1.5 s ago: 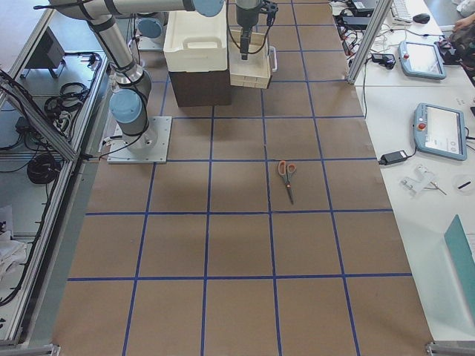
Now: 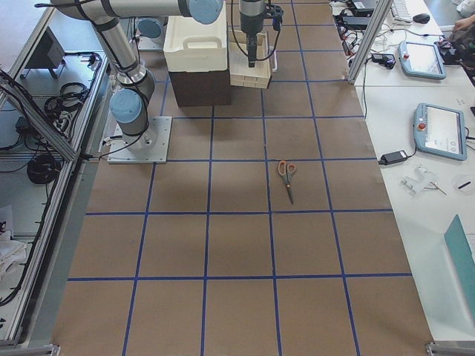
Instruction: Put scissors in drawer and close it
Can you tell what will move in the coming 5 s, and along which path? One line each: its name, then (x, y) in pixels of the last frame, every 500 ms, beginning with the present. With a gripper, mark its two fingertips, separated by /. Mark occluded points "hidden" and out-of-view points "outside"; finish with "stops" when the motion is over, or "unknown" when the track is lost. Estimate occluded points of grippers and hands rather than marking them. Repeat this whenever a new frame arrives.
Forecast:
robot's right gripper: (251, 51)/(252, 67) (252, 68)/(260, 84) (256, 89)/(272, 103) (265, 111)/(286, 120) (269, 145)/(292, 150) (274, 164)/(296, 165) (275, 175)/(297, 175) (275, 179)/(296, 179) (277, 181)/(297, 181) (278, 184)/(297, 183) (286, 185)/(293, 184)

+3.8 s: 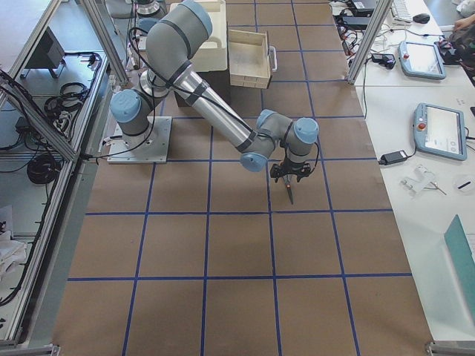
orange-handled scissors: (287, 179) (288, 178) (290, 178) (291, 177) (287, 150) (282, 123) (278, 96) (264, 65) (257, 55) (249, 48) (247, 48)
robot's right gripper: (276, 181)/(297, 181) (278, 183)/(297, 183) (285, 185)/(292, 184) (287, 185)/(294, 184) (288, 173)/(295, 172) (282, 139)/(290, 139) (272, 101)/(280, 102) (259, 70)/(266, 71) (251, 57)/(258, 58) (244, 52)/(251, 52) (241, 51)/(248, 52)

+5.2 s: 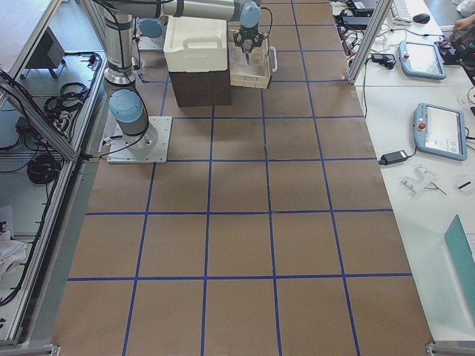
robot's left gripper: outside outside outside outside outside/(280, 5) (290, 15)/(295, 24) (296, 36)/(302, 45) (295, 49)/(299, 60) (289, 60)/(293, 71) (282, 65)/(285, 76) (276, 65)/(280, 77)
robot's right gripper: (243, 53)/(249, 53) (243, 53)/(250, 54) (241, 44)/(259, 47) (257, 38)/(268, 49) (254, 41)/(258, 55) (250, 47)/(251, 63) (248, 47)/(250, 62) stops

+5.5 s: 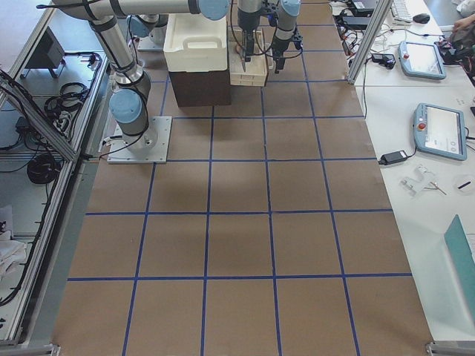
wooden drawer with white handle: (246, 57) (238, 56) (230, 56) (224, 55) (218, 55) (212, 55) stops
robot's left gripper: (274, 61)/(277, 73) (266, 57)/(270, 69) (255, 50)/(258, 64) (248, 51)/(250, 65) (240, 50)/(242, 65) (236, 51)/(237, 65) (239, 51)/(240, 65) (256, 41)/(258, 53) (258, 22)/(261, 34) outside/(260, 9) outside

